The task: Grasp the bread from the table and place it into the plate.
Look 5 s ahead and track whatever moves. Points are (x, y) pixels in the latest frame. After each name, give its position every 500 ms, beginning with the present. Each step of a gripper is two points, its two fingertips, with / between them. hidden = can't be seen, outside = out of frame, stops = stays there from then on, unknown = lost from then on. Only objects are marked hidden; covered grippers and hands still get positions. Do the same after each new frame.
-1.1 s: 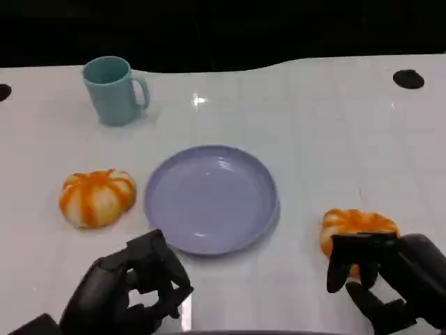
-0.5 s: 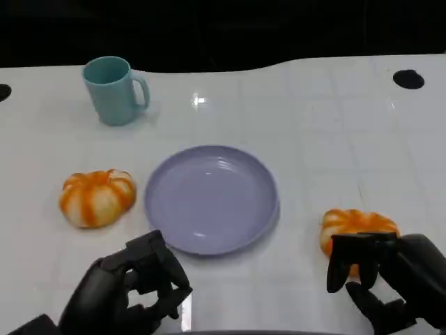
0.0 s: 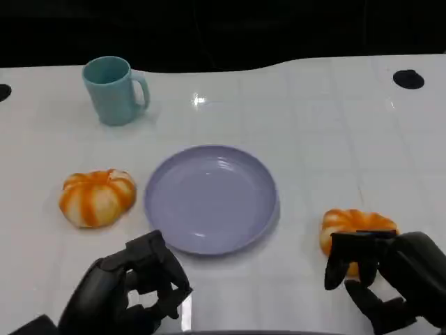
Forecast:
orange-striped round bread: (359, 242) (359, 242) (359, 242) (359, 242) (356, 239) (349, 233) (334, 211) (283, 184) (240, 177) (219, 189) (222, 209)
left gripper: (191, 289)/(187, 286) (190, 289)/(187, 286) (190, 289)/(187, 286) (192, 289)/(188, 286) (193, 290)/(189, 287) (191, 289)/(187, 286) (191, 287)/(188, 285) (194, 288)/(191, 285) (199, 293)/(195, 289) (204, 298)/(200, 294) (203, 300)/(199, 296)
right gripper: (346, 282)/(329, 288) (351, 284)/(317, 238) (362, 292)/(329, 200) (357, 288)/(321, 207) (351, 281)/(320, 214) (338, 265)/(315, 224) (322, 243)/(303, 207) (270, 216)/(254, 181) (231, 208)/(211, 172) (221, 216)/(193, 168) (221, 222)/(191, 162)

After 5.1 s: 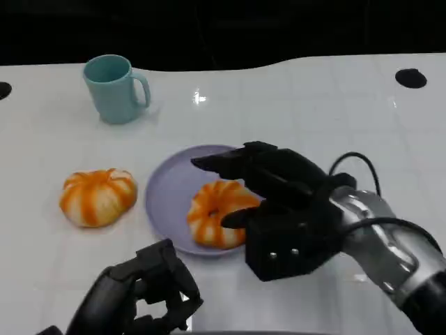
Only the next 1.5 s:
right gripper: (222, 223)/(191, 161) (264, 236)/(238, 185) (329, 256)/(313, 258) (348, 283)/(329, 285)

